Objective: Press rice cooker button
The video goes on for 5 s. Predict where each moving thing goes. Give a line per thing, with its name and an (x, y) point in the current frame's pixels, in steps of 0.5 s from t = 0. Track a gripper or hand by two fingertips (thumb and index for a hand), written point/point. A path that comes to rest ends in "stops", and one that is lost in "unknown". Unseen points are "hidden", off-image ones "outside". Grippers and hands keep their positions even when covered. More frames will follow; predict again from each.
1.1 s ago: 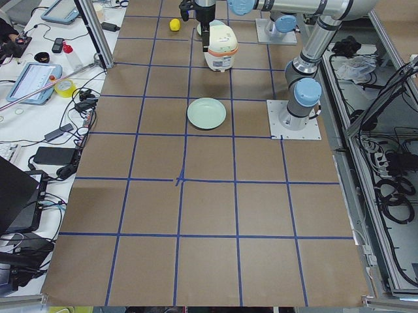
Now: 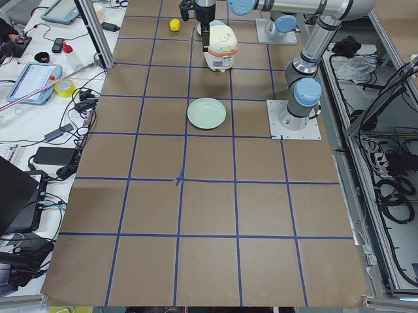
right black gripper: outside outside outside outside (216, 5)/(217, 5) (218, 12)/(219, 12) (219, 20)/(220, 20) (219, 24)/(220, 24) (219, 27)/(221, 27) outside outside
human hand on the left: outside outside (364, 162)/(366, 167) (367, 141)/(370, 147) (371, 120)/(374, 126) (374, 84)/(372, 91) (376, 61)/(369, 67) outside outside outside outside

